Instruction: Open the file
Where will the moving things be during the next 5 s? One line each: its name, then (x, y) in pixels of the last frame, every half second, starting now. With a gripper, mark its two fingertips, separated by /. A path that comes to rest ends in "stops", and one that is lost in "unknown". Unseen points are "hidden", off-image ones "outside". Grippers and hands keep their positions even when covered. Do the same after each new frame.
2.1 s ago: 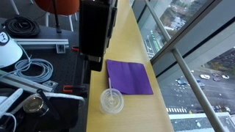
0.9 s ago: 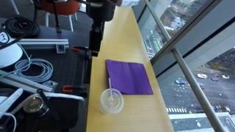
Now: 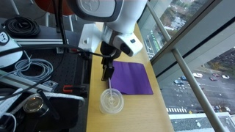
clear plastic cup with straw: (112, 101) (111, 101) (111, 101) (111, 101) (108, 102) (97, 106) (96, 107) (95, 107) stops
gripper: (104, 80)/(103, 65) (115, 90)/(113, 74) (122, 86)/(119, 72) (124, 90)/(121, 75) (122, 95)/(119, 81) (117, 98)/(115, 83) (117, 97)/(116, 82) (117, 96)/(116, 81) (116, 97)/(116, 83) (116, 94)/(116, 88) (123, 89)/(123, 88)

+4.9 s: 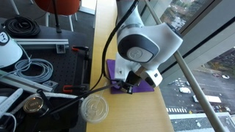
purple paper folder: (130, 77) (131, 76) (134, 77) (137, 83) (126, 75) (114, 61) (111, 59) (118, 72) (126, 86) (126, 86) (124, 81)
gripper: (120, 90)/(120, 90) (128, 83)/(128, 83) (138, 75)/(138, 75) (147, 67)/(147, 67) (127, 53)/(127, 53) (106, 44)/(106, 44) (106, 45)/(106, 45) (123, 71)/(123, 71) (133, 81)/(133, 81) (107, 55)/(107, 55) (101, 49)/(101, 49)

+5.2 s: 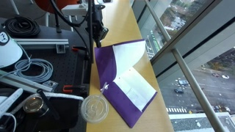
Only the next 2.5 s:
purple paper folder: (124, 80) (122, 76) (120, 72) (119, 73) stops
gripper: (100, 47)/(99, 47) (95, 39)/(95, 39) (101, 29)/(100, 29) (107, 32)/(102, 29) (116, 30)/(109, 19) (128, 10)/outside

